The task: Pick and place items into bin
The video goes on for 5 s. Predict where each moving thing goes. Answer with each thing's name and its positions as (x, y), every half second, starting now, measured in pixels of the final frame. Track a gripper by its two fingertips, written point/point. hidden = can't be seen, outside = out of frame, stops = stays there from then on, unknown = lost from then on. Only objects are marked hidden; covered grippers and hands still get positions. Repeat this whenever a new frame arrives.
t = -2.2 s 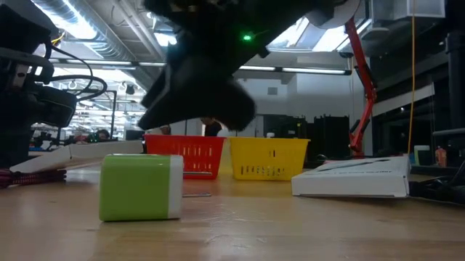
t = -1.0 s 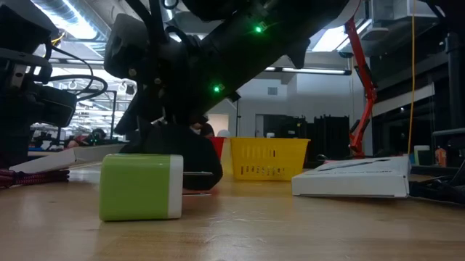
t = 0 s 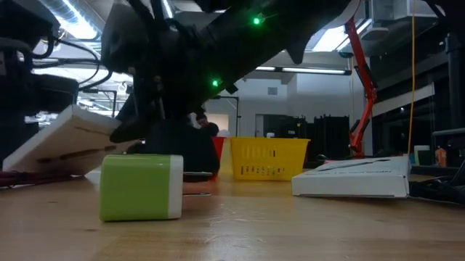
flat white product box: (71, 143) (83, 106) (114, 73) (173, 47) (191, 57) (198, 76) (204, 93) (203, 103) (201, 113) (199, 120) (200, 127)
robot's left gripper: (20, 158)/(19, 151) (29, 139)/(27, 128) (75, 83)/(70, 70) (125, 25)/(118, 15) (139, 26)/(139, 26) (144, 42)/(144, 42) stops
robot's right gripper: (118, 137)/(118, 133) (118, 113)/(118, 109) (150, 59)/(150, 57) (207, 31)/(208, 31) (223, 61)/(224, 60) (224, 68)/(225, 68) (220, 78)/(220, 77) (215, 78)/(216, 78) (213, 97)/(214, 96) (210, 108)/(210, 107) (211, 113)/(211, 112)

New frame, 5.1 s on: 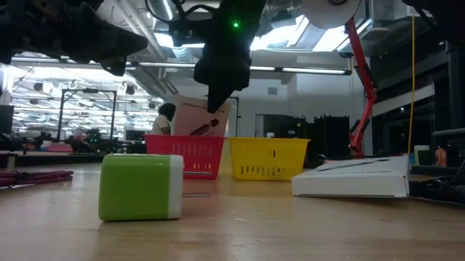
flat white product box: (200, 128) (197, 138) (194, 151) (189, 164) stops
robot's left gripper: (145, 43)/(145, 43) (145, 43)/(145, 43) (145, 43)/(145, 43) (145, 43)/(145, 43) (140, 41)/(140, 41) (145, 62)/(144, 62) (158, 96)/(158, 96) (149, 98)/(148, 97) (144, 104)/(140, 104) (142, 106)/(138, 107) (133, 119)/(131, 118)
robot's right gripper: (211, 114)/(211, 112) (209, 117)/(211, 113) (198, 110)/(201, 107) (196, 98)/(199, 95) (207, 96)/(207, 96) (238, 64)/(239, 64) (263, 53)/(263, 53) (276, 66)/(276, 66) (276, 67)/(276, 67) (274, 62)/(274, 63) (274, 63)/(274, 63)

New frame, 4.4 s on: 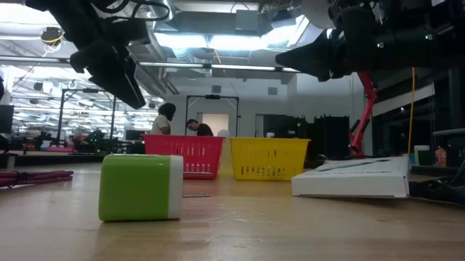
small white charger plug: hidden hidden hidden hidden hidden hidden (133, 128) (141, 76) (149, 55) (157, 53) (165, 52)
robot's left gripper: (143, 104)/(138, 107) (134, 116)/(132, 116) (131, 128)/(130, 129) (124, 155)/(117, 160) (126, 165)/(119, 170) (124, 164)/(119, 168) (135, 129)/(130, 130) (146, 77)/(142, 72) (154, 48)/(145, 39) (154, 33)/(143, 22) (167, 49)/(161, 41)

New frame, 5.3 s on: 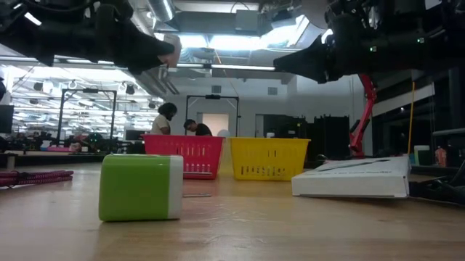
small white charger plug: (169, 51) (190, 67) (213, 83) (222, 99) hidden hidden hidden hidden hidden hidden hidden
robot's left gripper: (175, 56)/(173, 49) (192, 69)/(194, 64) (219, 86)/(223, 85) (218, 103)/(221, 103) (218, 100)/(220, 100) (220, 137)/(222, 139) (219, 147)/(221, 150) (219, 142)/(221, 145) (231, 84)/(230, 82) (202, 49)/(202, 48) (165, 22)/(165, 22)
robot's right gripper: (272, 66)/(272, 67) (271, 69)/(271, 69) (271, 69)/(271, 69) (271, 71)/(271, 71) (272, 75)/(272, 75) (272, 75)/(272, 75) (272, 76)/(272, 76) (272, 76)/(272, 76) (272, 77)/(272, 77) (274, 89)/(274, 89) (274, 89)/(274, 89)

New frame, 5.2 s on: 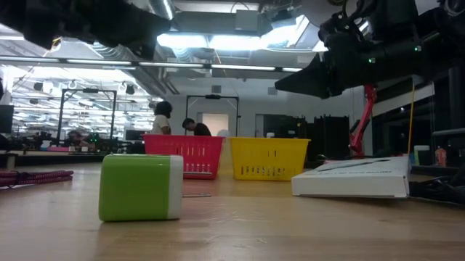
robot's left gripper: (167, 24)/(167, 24) (158, 19)/(158, 18) (158, 30)/(158, 30) (156, 41)/(156, 41) (155, 46)/(155, 46) (150, 40)/(150, 40) (140, 63)/(139, 63) (107, 70)/(107, 70) (62, 85)/(61, 85) (51, 91)/(51, 90) (52, 93)/(53, 93)
robot's right gripper: (274, 88)/(274, 88) (266, 80)/(266, 80) (285, 62)/(285, 62) (297, 67)/(297, 67) (321, 78)/(321, 78) (342, 117)/(342, 117) (354, 118)/(354, 118) (346, 107)/(346, 107) stops

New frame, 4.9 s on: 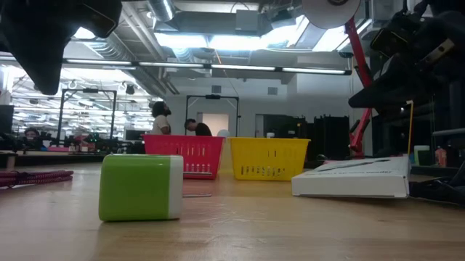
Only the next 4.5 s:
coiled red braided cable: (17, 178) (17, 178) (17, 178) (23, 179) (33, 166) (52, 116) (73, 66) (124, 28) (167, 33) (176, 33)
robot's left gripper: (52, 93)/(52, 93) (50, 99)/(59, 93) (7, 142)/(35, 141) outside/(26, 195) (7, 194)/(10, 195) (29, 153)/(29, 153) (78, 71)/(78, 70) (143, 17)/(143, 16) (185, 13)/(184, 12) (192, 14)/(191, 13)
robot's right gripper: (345, 106)/(345, 106) (346, 107)/(346, 107) (349, 114)/(349, 114) (349, 114)/(349, 114) (349, 114)/(349, 114) (349, 113)/(349, 113) (346, 108)/(346, 108) (344, 101)/(344, 101) (343, 100)/(343, 100) (340, 90)/(340, 90)

